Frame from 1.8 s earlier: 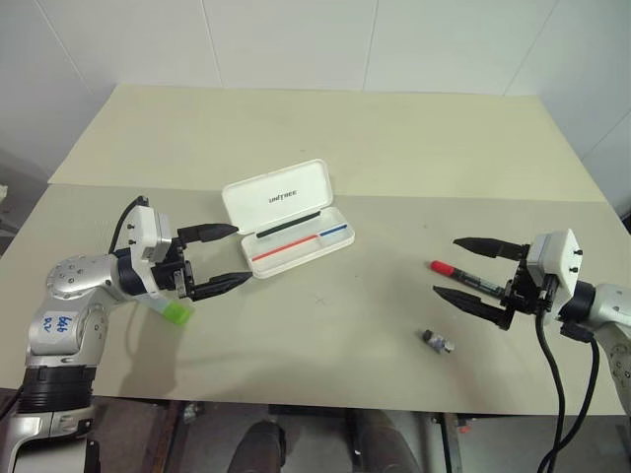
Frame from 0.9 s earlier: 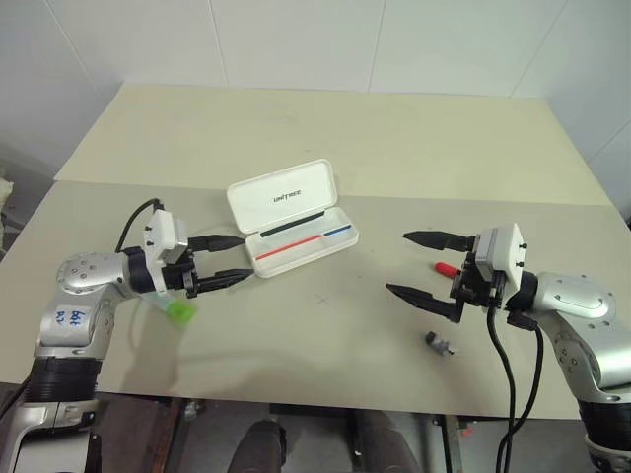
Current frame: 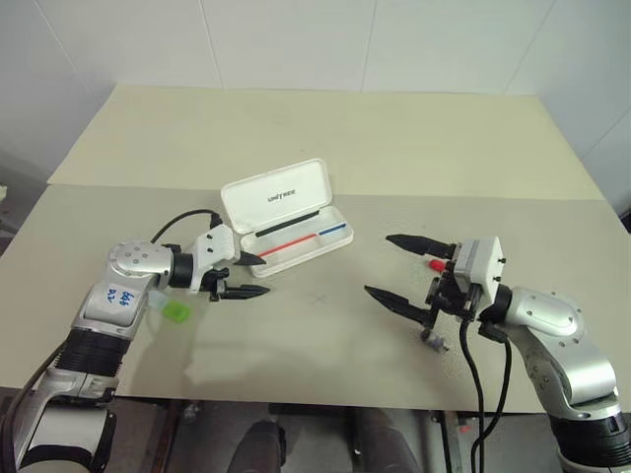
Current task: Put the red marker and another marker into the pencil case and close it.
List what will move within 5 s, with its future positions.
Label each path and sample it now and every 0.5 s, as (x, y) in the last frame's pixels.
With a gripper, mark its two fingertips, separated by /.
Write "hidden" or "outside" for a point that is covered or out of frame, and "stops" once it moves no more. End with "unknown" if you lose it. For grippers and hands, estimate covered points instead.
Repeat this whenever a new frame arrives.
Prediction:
white pencil case: (289, 219) (289, 219) (306, 228) (312, 237) (317, 250) (323, 264) (323, 264) (323, 264) (323, 264) (318, 264) (317, 264)
red-capped black marker: (470, 280) (470, 280) (470, 280) hidden hidden hidden hidden (469, 278) (467, 277) (459, 274) (426, 247)
left gripper: (266, 263)/(270, 290) (272, 265)/(274, 291) (266, 271)/(269, 281) (275, 279)/(277, 285) (282, 291)/(283, 304) (288, 304)/(286, 326) (273, 271)/(271, 311) (251, 236)/(251, 289) (236, 220)/(232, 271) (230, 214)/(226, 266) (225, 236)/(222, 289)
right gripper: (385, 237)/(364, 287) (384, 230)/(361, 280) (384, 220)/(358, 271) (383, 214)/(357, 266) (381, 213)/(356, 266) (379, 213)/(356, 266) (415, 220)/(393, 268) (457, 234)/(439, 272) (472, 258)/(460, 291) (462, 267)/(456, 283) (431, 242)/(427, 256)

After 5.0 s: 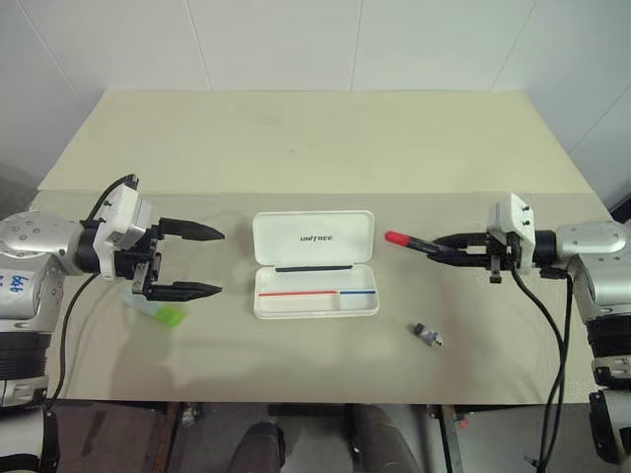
red-capped black marker: (426, 247) (331, 278) (325, 280) (319, 284) (323, 275) stops
green-capped translucent marker: (154, 305) (157, 305) (157, 305) (157, 305) (160, 303) (161, 303) (161, 303) (161, 303) (161, 300) (171, 287) (170, 285)
left gripper: (225, 236)/(222, 289) (230, 253)/(232, 303) (235, 255)/(240, 304) (241, 255)/(247, 305) (245, 254)/(252, 304) (218, 247)/(244, 279) (174, 247)/(221, 255) (132, 279)/(188, 269) (129, 300)/(183, 287) (140, 302)/(191, 289) (142, 301)/(193, 288)
right gripper: (431, 242)/(427, 256) (338, 271)/(336, 288) (329, 272)/(329, 288) (318, 264)/(321, 291) (307, 244)/(316, 298) (368, 230)/(370, 282) (420, 221)/(416, 268) (406, 223)/(403, 270) (401, 220)/(401, 267) stops

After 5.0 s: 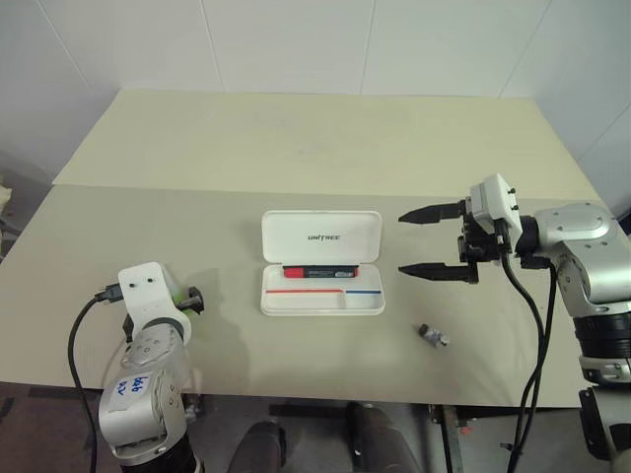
green-capped translucent marker: (170, 285) (166, 286) (171, 254) (176, 222) (215, 225) (279, 258) (308, 284) (310, 296) (311, 299) (311, 304) (311, 306)
left gripper: (142, 301)/(193, 288) (154, 297)/(179, 291) (159, 263)/(182, 259) (164, 229)/(184, 228) (206, 226)/(220, 232) (273, 252)/(278, 265) (303, 276)/(305, 291) (306, 289)/(308, 303) (308, 288)/(310, 308) (309, 282)/(312, 316) (307, 275)/(314, 316)
right gripper: (397, 220)/(397, 268) (397, 218)/(396, 266) (398, 216)/(396, 265) (398, 215)/(396, 264) (409, 223)/(404, 273) (424, 235)/(414, 288) (432, 238)/(418, 292) (435, 233)/(418, 287) (434, 228)/(416, 281) (429, 224)/(412, 278) (426, 218)/(410, 273)

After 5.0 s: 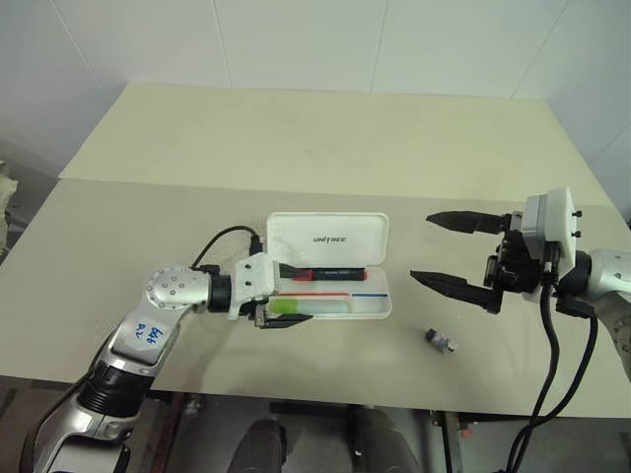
small grey-purple eraser: (442, 342) (442, 342) (442, 342) (442, 342) (442, 342) (438, 337) (416, 305) (384, 289) (370, 296) (369, 305) (369, 305)
left gripper: (307, 275)/(314, 316) (282, 263)/(283, 309) (286, 265)/(279, 317) (290, 271)/(280, 326) (292, 274)/(280, 329) (292, 272)/(281, 328) (284, 274)/(275, 327) (278, 278)/(272, 327) (276, 277)/(273, 325) (274, 273)/(273, 322) (264, 275)/(264, 304)
right gripper: (426, 218)/(410, 273) (430, 243)/(417, 292) (465, 280)/(454, 325) (456, 300)/(443, 341) (439, 312)/(420, 348) (429, 321)/(417, 339) (404, 297)/(399, 307) (371, 283)/(369, 296) (355, 279)/(354, 304) (350, 267)/(352, 312) (378, 253)/(376, 299)

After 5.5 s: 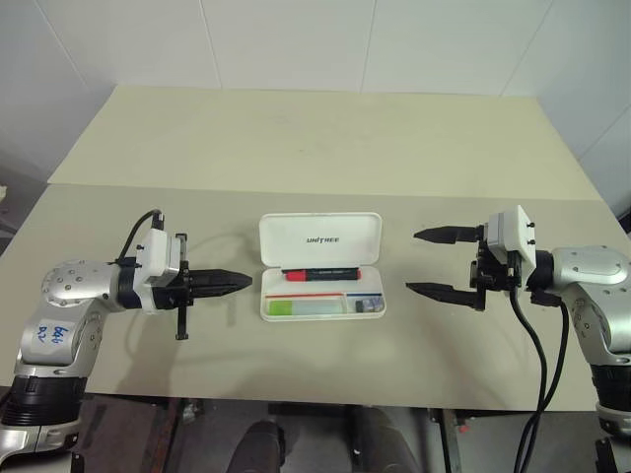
white pencil case: (322, 266) (322, 266) (322, 266) (323, 268) (324, 288) (325, 298) stops
left gripper: (252, 279)/(252, 283) (248, 254)/(249, 258) (251, 226)/(253, 230) (268, 229)/(270, 233) (280, 260)/(281, 264) (291, 295)/(291, 299) (301, 306)/(301, 310) (310, 305)/(310, 309) (287, 275)/(287, 279) (251, 240)/(260, 269) (245, 230)/(258, 273)
right gripper: (413, 236)/(405, 285) (413, 231)/(404, 280) (413, 226)/(401, 276) (410, 227)/(396, 277) (406, 232)/(392, 281) (402, 245)/(390, 293) (399, 269)/(394, 320) (397, 277)/(393, 331) (398, 262)/(391, 314) (413, 246)/(401, 296) (426, 239)/(412, 288)

